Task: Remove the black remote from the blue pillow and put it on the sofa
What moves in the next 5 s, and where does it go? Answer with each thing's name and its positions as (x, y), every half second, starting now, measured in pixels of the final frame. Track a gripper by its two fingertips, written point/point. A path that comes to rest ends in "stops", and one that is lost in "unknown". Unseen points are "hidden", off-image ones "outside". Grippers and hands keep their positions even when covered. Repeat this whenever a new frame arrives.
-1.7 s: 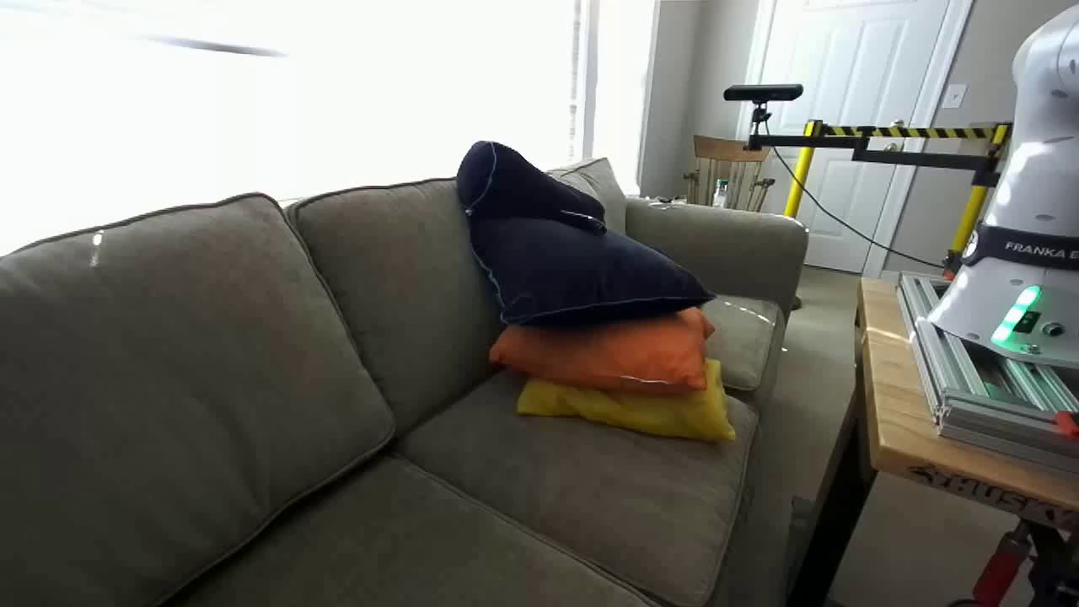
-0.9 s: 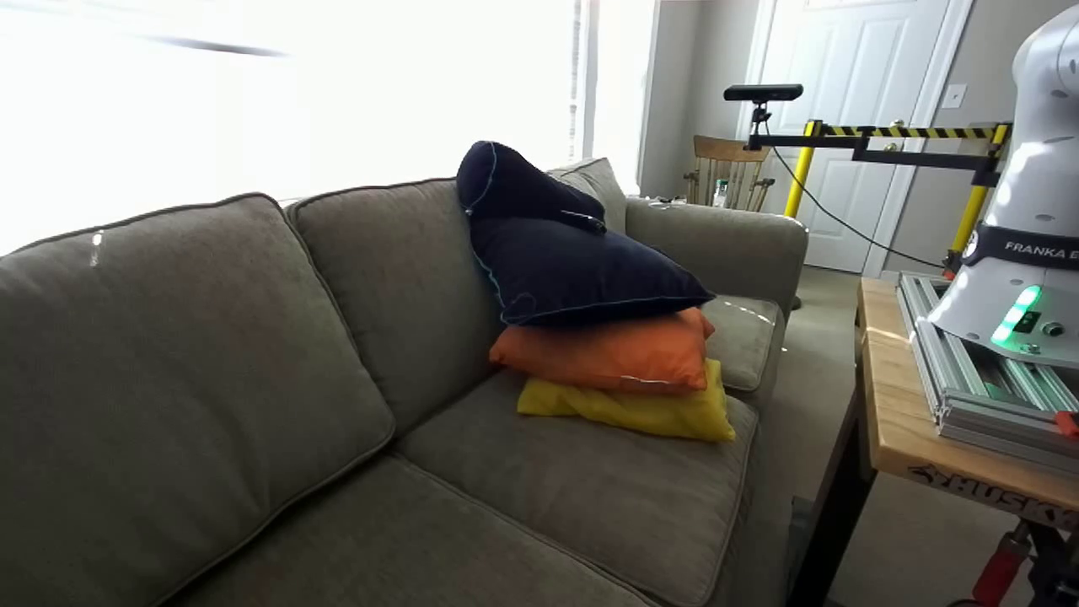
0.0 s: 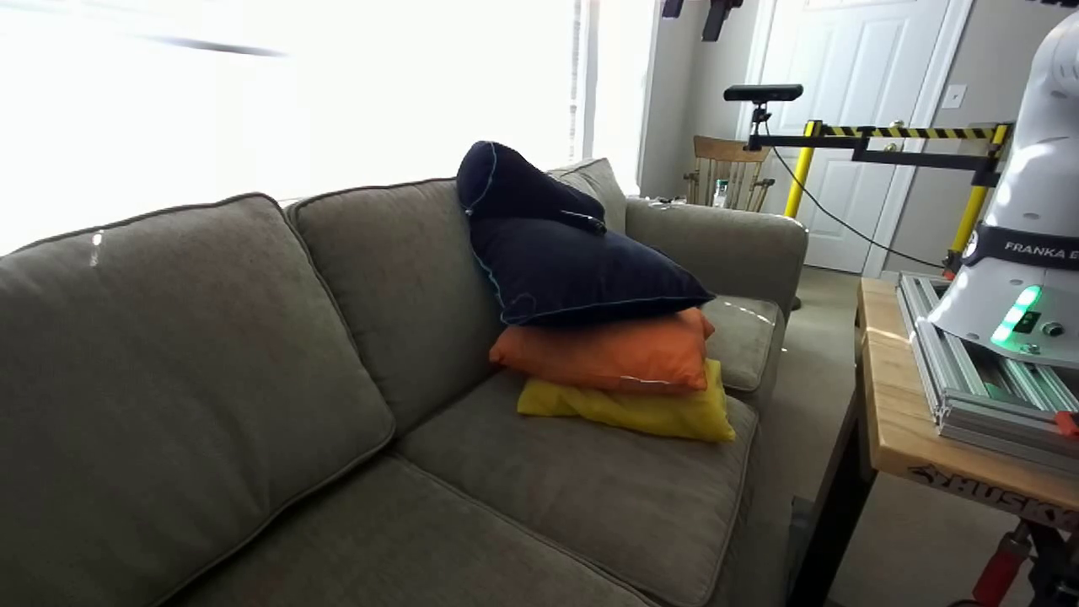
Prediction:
gripper: (708, 39)/(671, 18) (696, 64)/(650, 50) (693, 78)/(650, 63) (686, 106)/(650, 94) (673, 129)/(636, 118) (678, 144)/(639, 133) (676, 149)/(637, 138) (657, 162)/(623, 153) (640, 181)/(608, 173) (623, 189)/(592, 180) (613, 199)/(580, 190)

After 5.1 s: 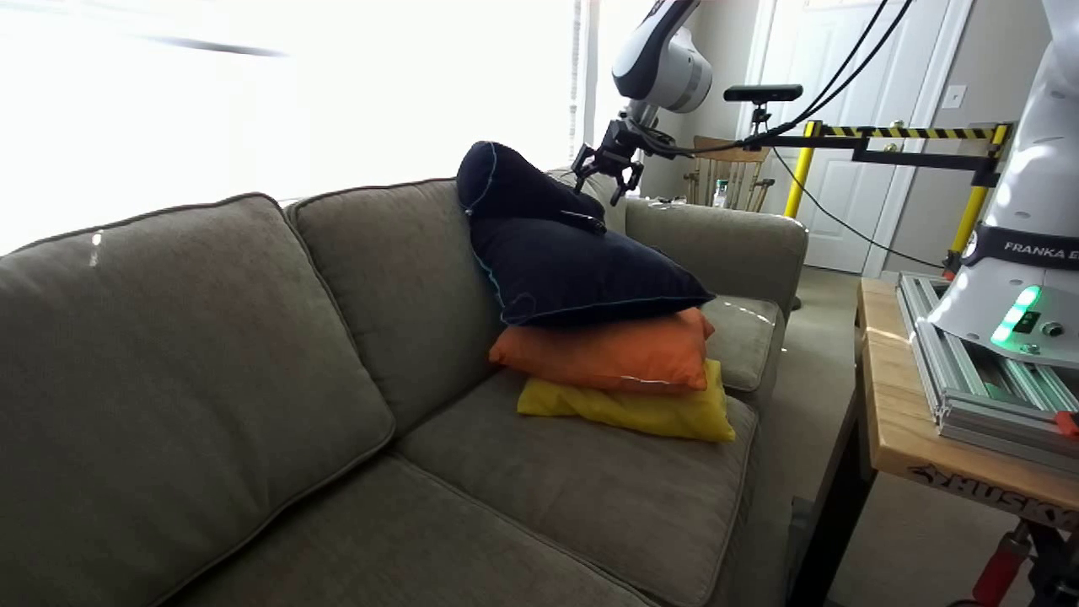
black remote: (582, 219) (582, 219) (582, 219) (582, 219) (582, 219) (588, 209) (618, 186) (674, 184) (708, 194) (720, 204) (710, 215)
gripper: (612, 204)/(578, 194) (607, 212)/(573, 202) (600, 217)/(565, 207) (595, 223)/(560, 215) (590, 228)/(566, 224) (591, 216)/(571, 212) (629, 188)/(610, 184) (684, 187)/(664, 183) (717, 199)/(696, 195) (735, 215)/(715, 212) (721, 230)/(702, 225)

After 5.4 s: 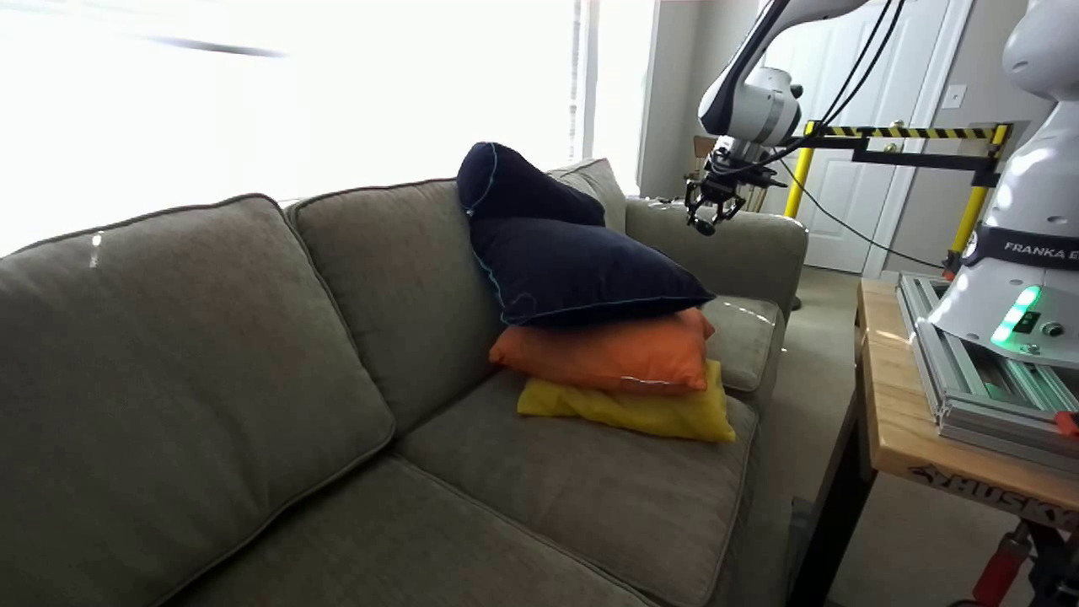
black remote: (701, 224) (701, 228) (709, 240) (713, 254) (714, 267) (714, 279) (709, 286) (708, 289) (704, 305) (702, 314) (704, 315)
gripper: (709, 230)/(691, 224) (708, 232)/(690, 226) (718, 245)/(698, 241) (721, 263)/(702, 259) (726, 273)/(708, 269) (726, 286)/(708, 282) (721, 291)/(703, 287) (720, 295)/(702, 291) (722, 295)/(702, 291) (728, 291)/(697, 285) (722, 287)/(692, 280)

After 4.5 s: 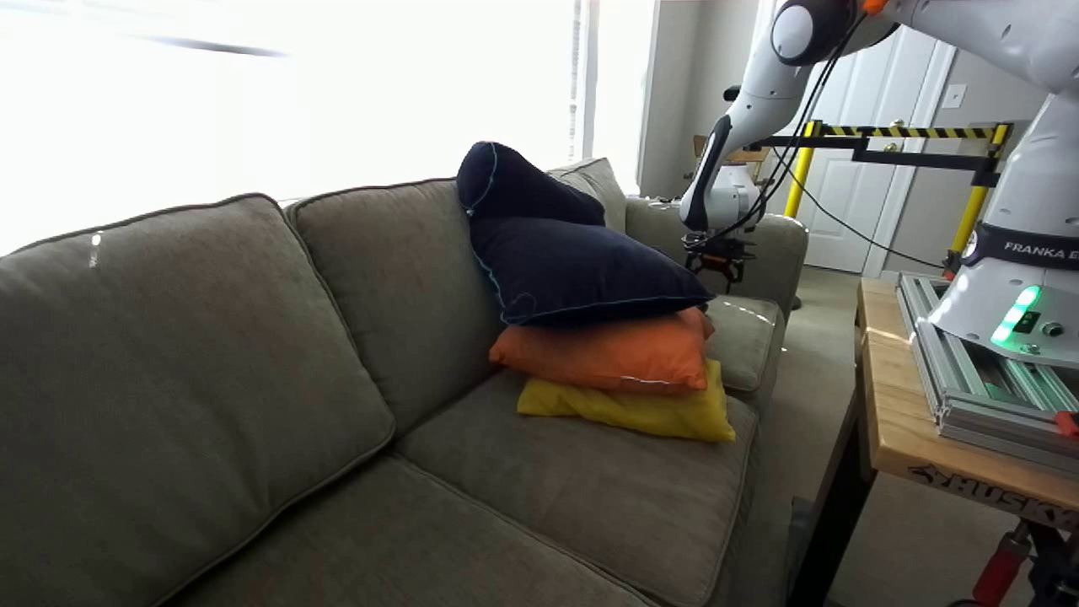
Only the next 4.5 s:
gripper: (728, 291)/(697, 285) (723, 288)/(692, 281) (705, 273)/(674, 265) (693, 253)/(662, 246) (692, 223)/(658, 218) (689, 200)/(654, 196) (693, 183)/(664, 177) (692, 178)/(670, 175) (688, 173)/(670, 171) (685, 171)/(668, 168)

